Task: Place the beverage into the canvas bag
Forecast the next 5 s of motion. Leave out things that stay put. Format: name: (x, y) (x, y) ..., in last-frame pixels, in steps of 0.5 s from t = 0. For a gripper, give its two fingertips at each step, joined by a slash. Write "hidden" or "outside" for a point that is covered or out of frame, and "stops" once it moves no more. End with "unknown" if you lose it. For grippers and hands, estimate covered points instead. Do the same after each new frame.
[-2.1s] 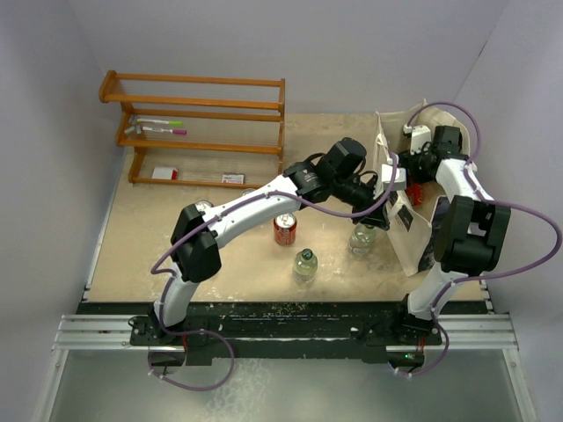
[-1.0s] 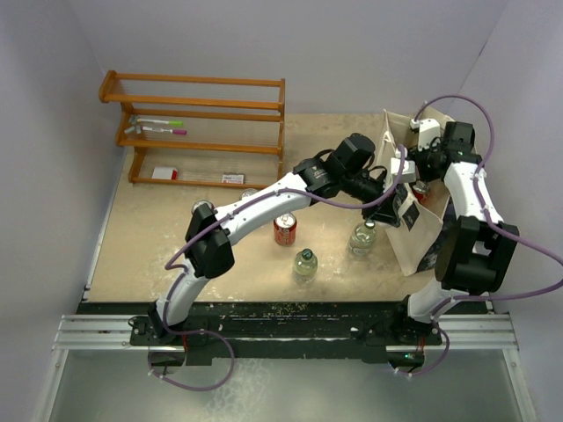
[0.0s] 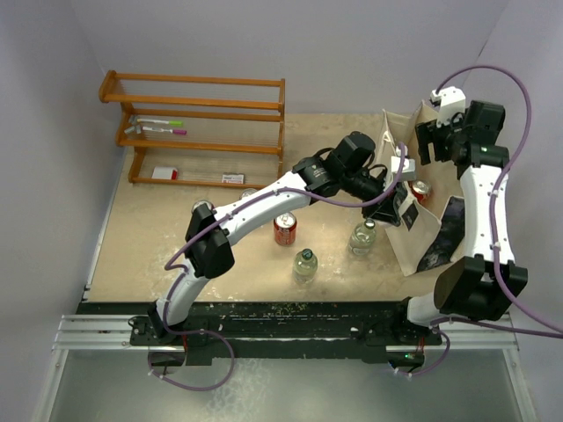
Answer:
clear glass bottle: (362, 238) (362, 238) (362, 238) (362, 238) (362, 238) (362, 238) (362, 238) (360, 230) (359, 222) (363, 201) (382, 161)
robot's left gripper: (401, 223)/(401, 223) (403, 210)/(402, 229) (349, 161)/(350, 193) (282, 157)/(293, 183) (267, 164)/(279, 191) (267, 167)/(279, 194) (267, 167)/(278, 194) (265, 170)/(277, 196) (265, 168)/(276, 194) (271, 169)/(281, 195) (298, 175)/(303, 199)
robot's right gripper: (421, 151)/(450, 141) (420, 137)/(450, 127) (390, 153)/(414, 137) (355, 195)/(371, 175) (361, 229)/(374, 212) (363, 234)/(373, 220) (364, 233)/(373, 220) (364, 231)/(371, 221) (365, 227)/(369, 222) (365, 186)/(370, 179) (400, 131)/(410, 126)

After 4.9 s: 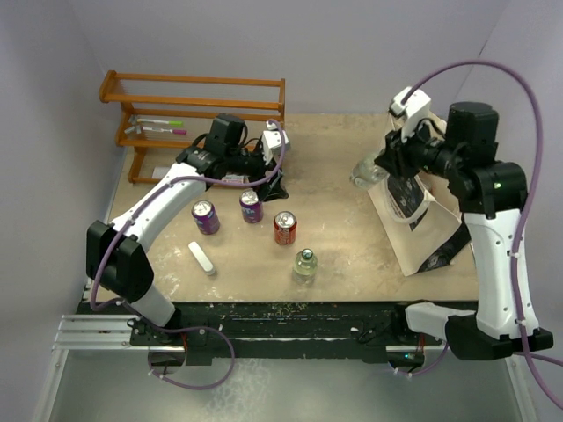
clear glass bottle: (370, 170) (413, 138) (442, 145) (443, 161) (443, 167) (442, 170) (441, 172) (440, 173) (437, 173) (429, 177) (420, 183)
robot's left gripper: (281, 171)/(289, 195) (330, 188)/(331, 211) (379, 200)/(377, 223) (402, 214)/(401, 233) (410, 228)/(410, 238) (409, 221)/(410, 240) (414, 211)/(414, 236) (421, 217)/(421, 232) (409, 230)/(409, 230) (407, 228)/(407, 228) (403, 232)/(403, 232)
robot's right gripper: (378, 157)/(386, 150) (431, 115)/(442, 111) (454, 119)/(466, 118) (454, 131)/(466, 130) (452, 141)/(463, 140) (450, 144)/(460, 143) (448, 147)/(458, 146) (447, 149)/(457, 147) (444, 148)/(454, 146) (427, 156)/(436, 152) (418, 172)/(426, 168)

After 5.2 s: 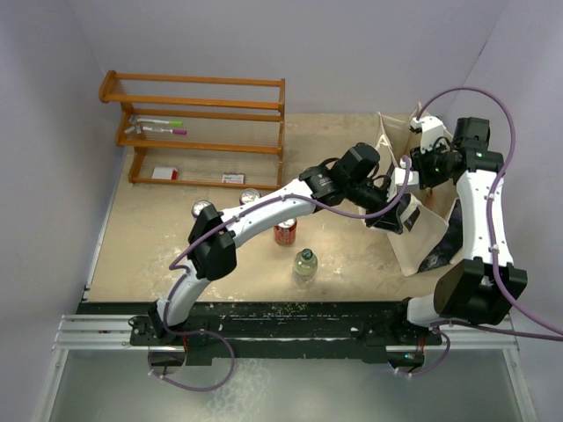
robot's right gripper: (411, 180)/(418, 176) (402, 181)/(409, 178) (401, 172)/(409, 170) (402, 170)/(409, 168) (398, 173)/(406, 172) (398, 179)/(405, 177) (394, 184)/(406, 181) (391, 183)/(411, 178) (396, 170)/(418, 164) (408, 149)/(432, 143) (418, 143)/(446, 137)

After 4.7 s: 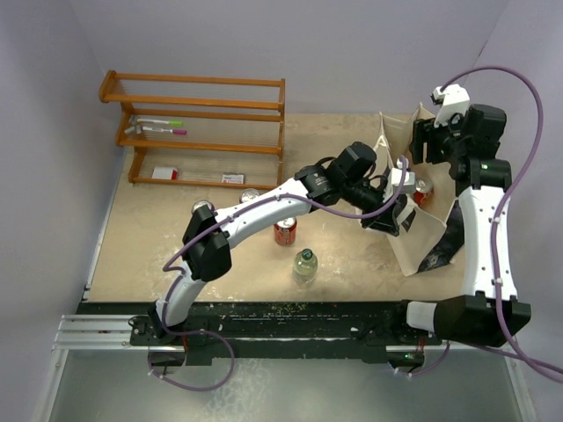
clear glass bottle: (305, 266) (305, 266) (305, 266) (305, 266) (305, 266) (305, 266) (305, 265) (304, 265) (309, 251) (340, 187) (389, 158)
robot's left gripper: (400, 233)/(400, 234) (399, 229)/(398, 234) (376, 190)/(373, 222) (266, 154)/(278, 183) (198, 150)/(220, 170) (196, 152)/(218, 169) (199, 152)/(220, 168) (200, 152)/(220, 168) (201, 151)/(222, 165) (211, 148)/(230, 164) (235, 155)/(250, 174)
robot's right gripper: (410, 146)/(436, 140) (415, 145)/(442, 138) (395, 144)/(419, 132) (337, 189)/(349, 167) (318, 258)/(317, 230) (305, 266)/(303, 243) (304, 266)/(303, 250) (300, 261)/(299, 251) (307, 252)/(306, 242) (320, 195)/(323, 184) (386, 124)/(396, 116)

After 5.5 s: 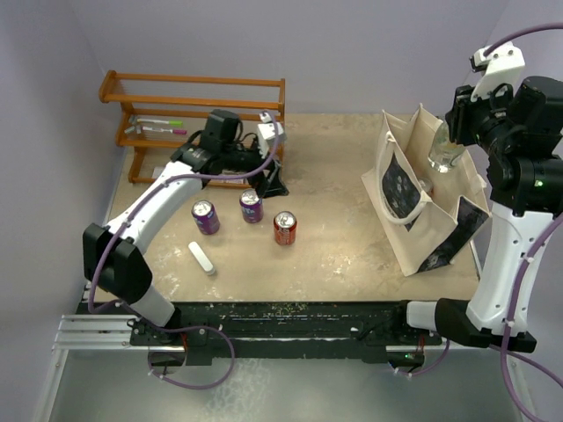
clear glass bottle: (448, 147) (445, 159) (442, 169) (441, 173) (439, 173) (440, 166) (433, 173) (434, 175) (434, 176) (434, 179) (432, 191)
robot's left gripper: (280, 169)/(289, 192) (355, 198)/(355, 224) (395, 215)/(395, 238) (416, 228)/(416, 240) (410, 234)/(410, 234) (403, 235)/(403, 235) (392, 232)/(392, 233) stops
robot's right gripper: (450, 112)/(464, 109) (446, 127)/(459, 125) (445, 136)/(457, 134) (445, 146)/(456, 145) (444, 144)/(455, 142) (442, 138)/(453, 135) (431, 151)/(440, 147) (430, 153)/(439, 149) (429, 153)/(438, 149) (434, 156)/(443, 152) (429, 177)/(438, 173)

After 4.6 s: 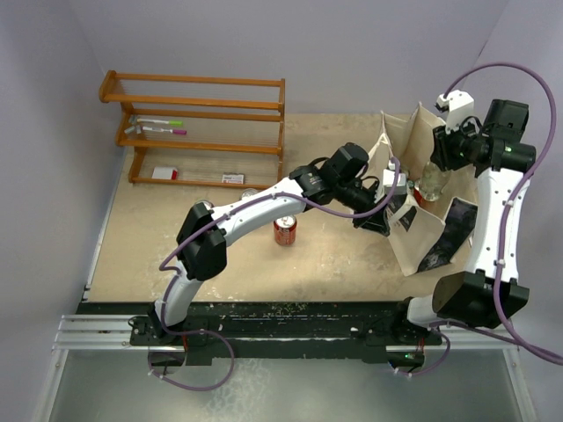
clear glass bottle: (435, 179) (432, 193) (432, 195) (430, 198) (428, 200) (429, 201) (436, 205) stops
robot's left gripper: (390, 233)/(390, 233) (390, 233)/(390, 233) (390, 233)/(390, 233) (390, 233)/(390, 234) (391, 235)/(391, 235) (391, 235)/(391, 235) (390, 235)/(390, 236) (392, 234)/(392, 234) (394, 231)/(394, 233) (388, 213)/(385, 242) (344, 187)/(344, 218)
robot's right gripper: (434, 157)/(443, 152) (429, 177)/(438, 173) (430, 177)/(439, 173) (425, 184)/(433, 181) (424, 193)/(432, 190) (425, 195)/(434, 191) (436, 184)/(452, 177) (432, 176)/(457, 164) (426, 155)/(454, 142) (402, 173)/(425, 158) (396, 175)/(406, 169)

